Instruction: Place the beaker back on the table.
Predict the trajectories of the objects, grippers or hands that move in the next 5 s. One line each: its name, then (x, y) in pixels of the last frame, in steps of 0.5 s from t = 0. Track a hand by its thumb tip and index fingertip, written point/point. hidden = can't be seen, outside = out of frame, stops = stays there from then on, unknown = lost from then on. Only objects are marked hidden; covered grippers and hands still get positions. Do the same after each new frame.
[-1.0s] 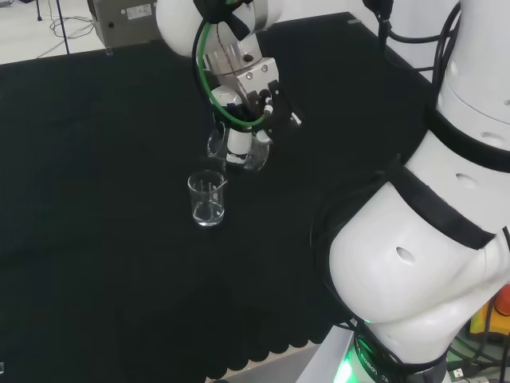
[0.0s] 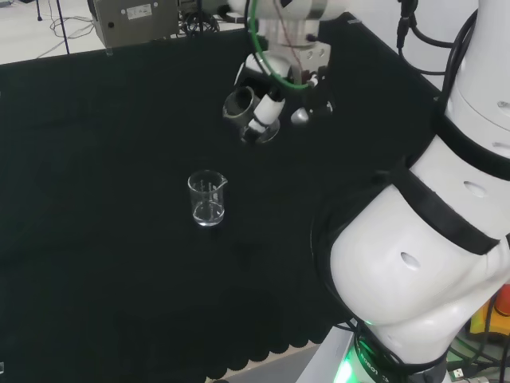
clear glass beaker: (251, 115) (266, 114) (250, 126) (243, 127) (241, 130) (241, 133) stops
five-fingered robot hand: (240, 94)/(246, 139) (259, 92)/(259, 135) (243, 104)/(245, 143) (238, 105)/(237, 143) (237, 108)/(236, 145) (238, 112)/(236, 148) (237, 113)/(235, 149) (238, 114)/(237, 151) (232, 113)/(237, 150) (227, 111)/(237, 148) (222, 109)/(237, 146)

